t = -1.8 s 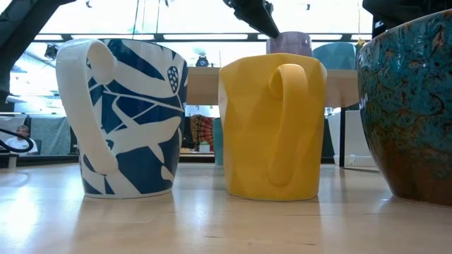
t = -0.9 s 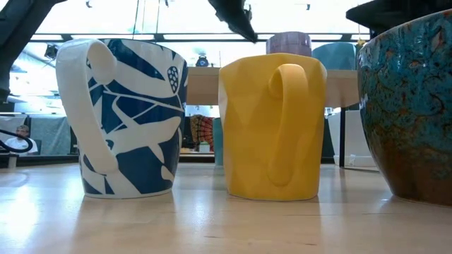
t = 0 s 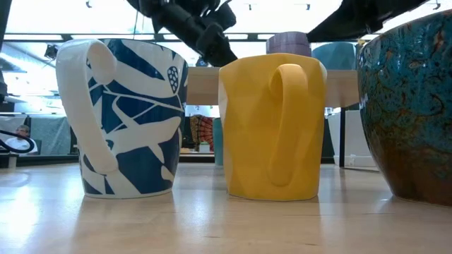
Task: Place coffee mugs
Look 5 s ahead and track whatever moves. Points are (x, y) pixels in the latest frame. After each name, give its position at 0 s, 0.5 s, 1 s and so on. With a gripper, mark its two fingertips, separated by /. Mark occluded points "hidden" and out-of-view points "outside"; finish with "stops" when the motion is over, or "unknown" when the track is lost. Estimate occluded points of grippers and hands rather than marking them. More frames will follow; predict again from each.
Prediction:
robot's left gripper: (245, 73)/(246, 71) (259, 72)/(258, 69) (266, 73)/(265, 70) (267, 71)/(265, 68) (261, 75)/(257, 71) (258, 78)/(257, 77) (256, 79)/(254, 76) (254, 81)/(253, 79) (256, 76)/(255, 73) (262, 74)/(262, 70) (267, 72)/(268, 69)
robot's right gripper: (304, 33)/(306, 36) (305, 50)/(309, 54) (303, 57)/(309, 60) (305, 48)/(310, 54) (305, 43)/(311, 49) (305, 33)/(306, 39) (290, 66)/(294, 66) (286, 67)/(292, 67) (306, 12)/(307, 19) (325, 21)/(326, 26) (326, 30)/(327, 36)

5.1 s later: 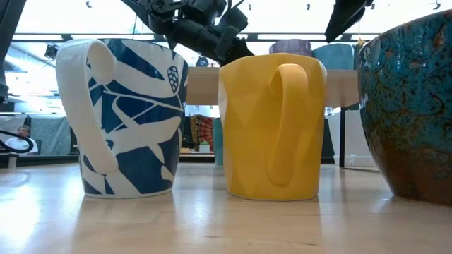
robot's left gripper: (266, 72)/(267, 69) (242, 78)/(242, 75) (230, 90)/(231, 88) (223, 100)/(221, 100) (226, 105)/(220, 107) (222, 118)/(216, 120) (218, 121)/(214, 122) (218, 121)/(213, 123) (216, 124)/(207, 127) (217, 128)/(209, 132) (212, 130)/(211, 130)
robot's right gripper: (327, 30)/(328, 36) (333, 11)/(333, 19) outside/(337, 1) outside outside/(352, 2) outside/(354, 9) outside/(352, 5) stops

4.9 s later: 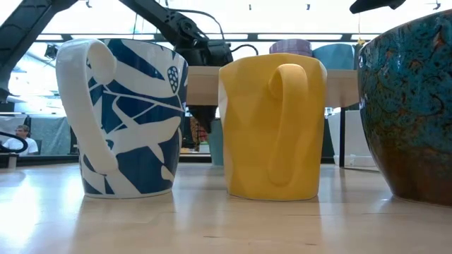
glossy green mug: (227, 140) (225, 126) (219, 68) (216, 39) (219, 41) (226, 45) (232, 46) (240, 49) (246, 50) stops
robot's left gripper: (213, 130)/(211, 131) (210, 117)/(209, 117) (206, 60)/(205, 61) (194, 34)/(192, 35) (199, 46)/(196, 47) (210, 41)/(201, 44) (217, 40)/(205, 46) (226, 36)/(217, 43) (230, 32)/(223, 39) (221, 13)/(218, 16) (213, 29)/(213, 29)
robot's right gripper: outside/(352, 4) outside/(352, 4) outside/(351, 3) outside/(350, 2) outside outside outside outside stops

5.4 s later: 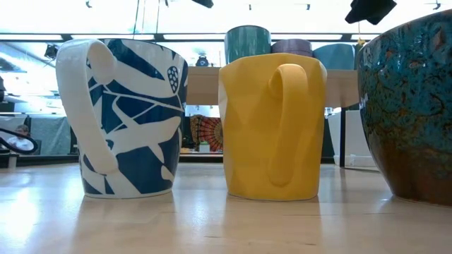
lilac ribbed mug: hidden hidden hidden hidden hidden hidden hidden (421, 25) (359, 27) (353, 31) (362, 36)
robot's left gripper: (211, 7)/(210, 7) (192, 22)/(191, 21) (160, 36)/(158, 35) (146, 30)/(145, 28) (160, 38)/(159, 37) (169, 44)/(167, 44) (159, 46)/(159, 46) (137, 9)/(137, 8) (134, 11)/(134, 11) stops
robot's right gripper: outside/(348, 13) outside/(371, 5) outside outside outside outside outside outside outside outside (360, 8)/(360, 11)

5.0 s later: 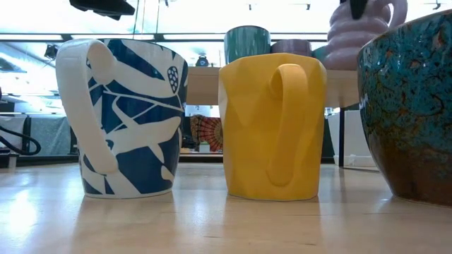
mottled blue and brown mug: (428, 110) (428, 110) (428, 110) (428, 110) (428, 110) (428, 110) (428, 110) (428, 110) (428, 110) (428, 110) (442, 84)
robot's left gripper: (134, 12)/(133, 12) (134, 12)/(134, 12) (134, 12)/(133, 12) (131, 13)/(131, 12) outside outside outside outside outside (114, 1)/(113, 1) outside
robot's right gripper: (360, 8)/(360, 11) (350, 15)/(350, 20) (345, 18)/(346, 25) (350, 1)/(351, 12) outside outside outside outside outside/(449, 17) outside outside

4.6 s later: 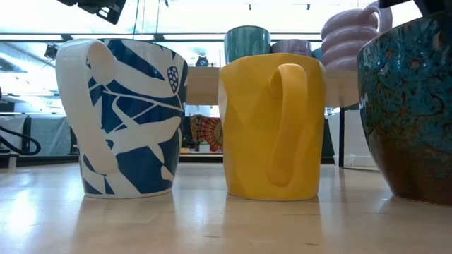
mottled blue and brown mug: (428, 110) (445, 78) (389, 26) (302, 11) (273, 11) (273, 19) (304, 26) (308, 28) (304, 30) (300, 31) (297, 32)
robot's left gripper: (114, 2)/(113, 1) outside outside outside outside (123, 1)/(123, 1) (123, 1)/(123, 0) outside outside outside (176, 30)/(175, 29)
robot's right gripper: outside outside outside outside outside outside outside outside (311, 4)/(310, 9) outside/(308, 5) outside

